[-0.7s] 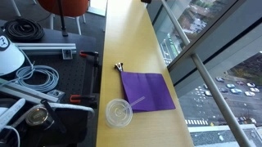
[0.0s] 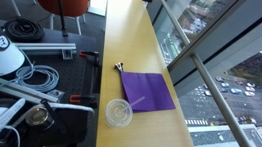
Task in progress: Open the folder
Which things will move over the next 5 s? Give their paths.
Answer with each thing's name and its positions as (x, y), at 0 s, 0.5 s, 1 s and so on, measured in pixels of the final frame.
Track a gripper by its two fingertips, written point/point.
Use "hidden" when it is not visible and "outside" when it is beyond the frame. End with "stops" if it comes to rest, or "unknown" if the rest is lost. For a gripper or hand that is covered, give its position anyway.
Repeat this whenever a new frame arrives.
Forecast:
gripper: outside outside (150, 15)/outside (160, 54)/(152, 30) (155, 91)/(149, 67) (152, 111)/(148, 87) (146, 119)/(143, 97) (138, 119)/(137, 99) (137, 113)/(136, 95) (137, 111)/(136, 95) (136, 108)/(134, 91)

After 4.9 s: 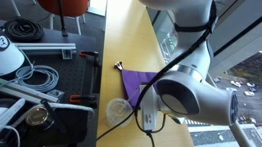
purple folder: (147, 90) (148, 93) (150, 99) (162, 116) (164, 102) (159, 93) (154, 83) (152, 83) (151, 85) stops
gripper: (137, 108)/(135, 91) (134, 103)/(133, 95) (149, 109)/(149, 108) (170, 105)/(170, 105) (156, 65)/(156, 65) (141, 48)/(141, 48) (139, 42)/(139, 42) (142, 41)/(142, 41) (146, 33)/(141, 30) (157, 34)/(148, 24) (163, 49)/(152, 34)

